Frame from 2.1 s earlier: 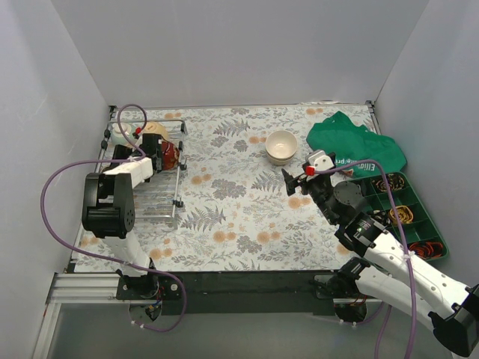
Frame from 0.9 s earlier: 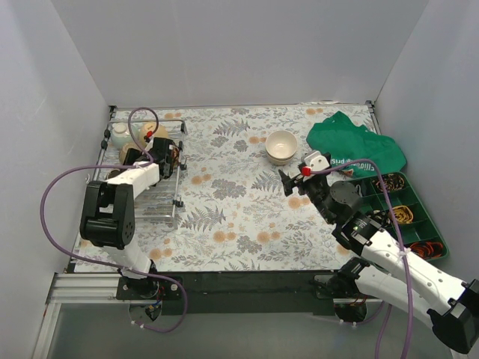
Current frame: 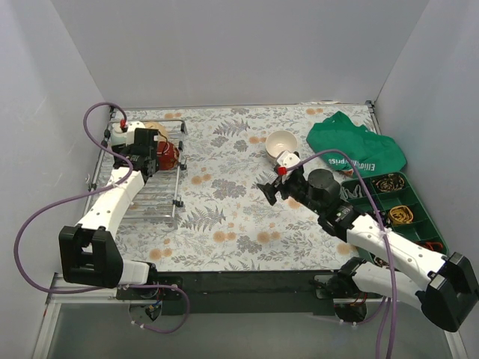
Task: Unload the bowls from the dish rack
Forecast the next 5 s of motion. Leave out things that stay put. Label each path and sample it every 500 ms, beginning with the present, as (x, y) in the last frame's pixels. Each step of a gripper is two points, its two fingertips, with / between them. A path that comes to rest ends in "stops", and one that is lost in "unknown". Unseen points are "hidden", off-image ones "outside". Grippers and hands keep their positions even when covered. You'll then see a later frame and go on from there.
patterned brown bowl: hidden (154, 162) (212, 166) (239, 173) (245, 176) (261, 186) hidden (290, 180) stops
robot's left gripper: (123, 170)/(142, 166) (142, 155)/(160, 148) (196, 159)/(211, 152) (227, 171)/(238, 164) (232, 176)/(242, 168) (193, 145)/(217, 141) (155, 160)/(184, 157) (136, 159)/(163, 150) (133, 160)/(159, 149) (121, 169)/(138, 150) (113, 165)/(124, 145)
robot's right gripper: (257, 184)/(276, 163) (240, 194)/(252, 172) (233, 195)/(244, 173) (229, 197)/(240, 178) (235, 189)/(236, 188) (261, 198)/(262, 197) (279, 186)/(280, 185) (277, 192)/(286, 183) (268, 179)/(288, 165) (261, 197)/(280, 182) (257, 196)/(276, 180)

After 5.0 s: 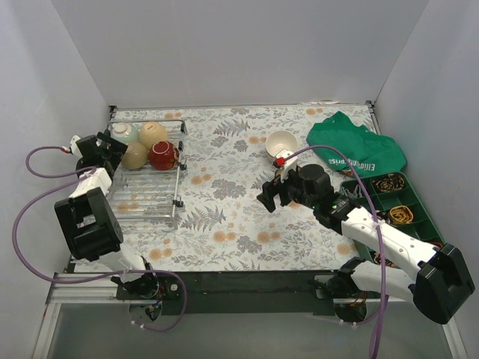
tan bowl with black interior: (133, 155) (133, 155) (133, 155) (136, 154) (139, 152) (137, 149) (144, 148) hidden (218, 178) (230, 199) (239, 205)
robot's left gripper: (113, 166)/(124, 146) (118, 162)/(128, 144) (120, 160)/(130, 143) (123, 160)/(130, 143) (128, 161)/(133, 146) (125, 159)/(131, 146) (128, 149)/(143, 139) (154, 140)/(174, 140) (201, 168)/(215, 181) (225, 192)/(232, 208) (239, 205)/(242, 218)
robot's right gripper: (257, 196)/(276, 180) (256, 197)/(274, 181) (255, 198)/(273, 181) (255, 199)/(272, 183) (255, 200)/(271, 183) (254, 201)/(270, 184) (252, 203)/(267, 186) (251, 206)/(265, 188) (257, 204)/(272, 187) (278, 188)/(299, 178) (260, 188)/(279, 179)

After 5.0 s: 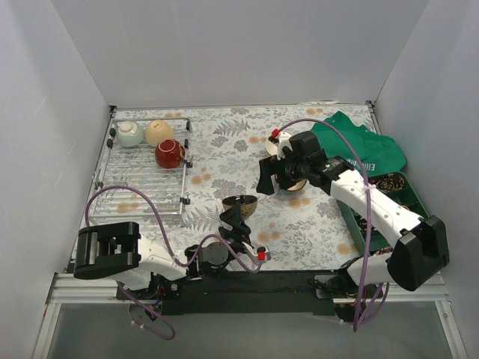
tan bowl with black interior: (239, 206) (241, 206) (242, 208) (248, 202) (284, 171) (296, 171) (291, 176) stops
robot's left gripper: (240, 205)/(244, 217) (241, 206)/(244, 218) (245, 209)/(246, 220) (241, 204)/(247, 220) (238, 189)/(255, 210) (193, 149)/(220, 156) (177, 151)/(204, 151) (174, 151)/(200, 150) (158, 151)/(181, 142) (148, 159)/(161, 143) (152, 155)/(164, 139)
robot's right gripper: (257, 189)/(276, 181) (249, 202)/(265, 195) (251, 202)/(252, 202) (256, 193)/(257, 192) (296, 163)/(296, 163) (312, 166)/(312, 166) (304, 171)/(306, 171) (297, 165)/(312, 164) (294, 163)/(316, 159) (281, 175)/(302, 167) (279, 176)/(300, 167)

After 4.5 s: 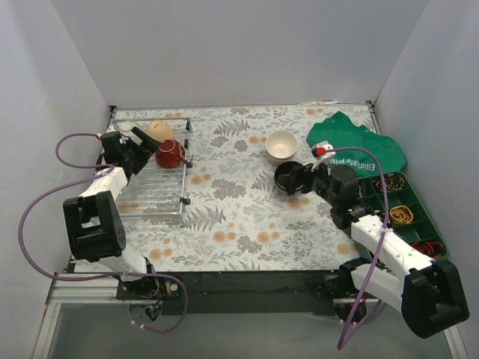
red bowl with white interior: (170, 153) (170, 153) (171, 153) (172, 153) (174, 152) (175, 152) (175, 152) (173, 153) (163, 152) (179, 146) (211, 167)
robot's left gripper: (148, 159)/(161, 143) (152, 156)/(164, 140) (154, 160)/(164, 144) (158, 159)/(166, 142) (160, 158)/(167, 141) (162, 159)/(169, 142) (163, 158)/(170, 144) (160, 158)/(167, 145) (149, 155)/(159, 144) (164, 140)/(182, 138) (198, 157)/(214, 170)
robot's right gripper: (281, 175)/(301, 167) (279, 176)/(300, 167) (279, 176)/(300, 167) (278, 178)/(298, 169) (277, 180)/(296, 171) (276, 181)/(295, 172) (276, 181)/(295, 172) (275, 183)/(293, 173) (273, 185)/(290, 173) (267, 188)/(283, 175) (263, 192)/(276, 176)

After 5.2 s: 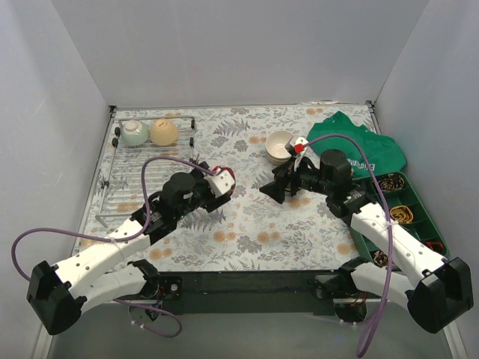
red bowl with white interior: (222, 182) (239, 205) (244, 210) (249, 211) (252, 201) hidden hidden hidden (257, 169) stops
robot's left gripper: (212, 172)/(224, 190) (232, 194)/(237, 213) (237, 200)/(241, 219) (240, 205)/(244, 224) (236, 191)/(246, 217) (183, 148)/(211, 160) (146, 149)/(172, 142) (150, 150)/(175, 143) (153, 151)/(176, 142) (145, 147)/(160, 130) (146, 140)/(160, 123)
robot's right gripper: (260, 188)/(272, 171) (250, 194)/(256, 176) (246, 214)/(245, 196) (243, 220)/(243, 218) (246, 214)/(246, 213) (244, 185)/(245, 183) (243, 177)/(244, 176) (237, 182)/(247, 169) (253, 160)/(277, 147) (272, 179)/(296, 168) (269, 181)/(293, 169)

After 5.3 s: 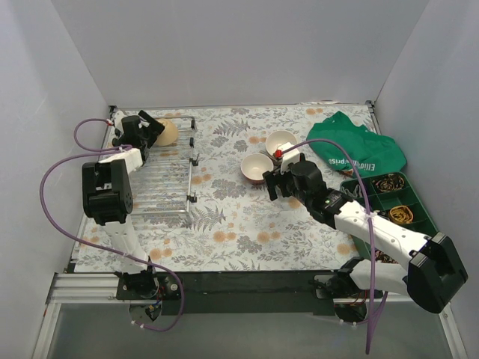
peach bowl: (164, 132) (164, 131) (166, 130) (171, 131) (176, 133) (178, 136) stops
robot's left gripper: (147, 140)/(160, 124) (150, 138)/(162, 121) (152, 137)/(163, 120) (158, 134)/(166, 122) (162, 138)/(170, 126) (164, 142)/(174, 130) (163, 145)/(176, 130) (164, 138)/(177, 124) (165, 141)/(178, 127) (169, 141)/(179, 127) (171, 141)/(179, 128)
robot's right gripper: (267, 183)/(289, 171) (264, 186)/(285, 173) (263, 187)/(283, 173) (262, 188)/(281, 174) (261, 190)/(280, 176) (260, 191)/(279, 177) stops

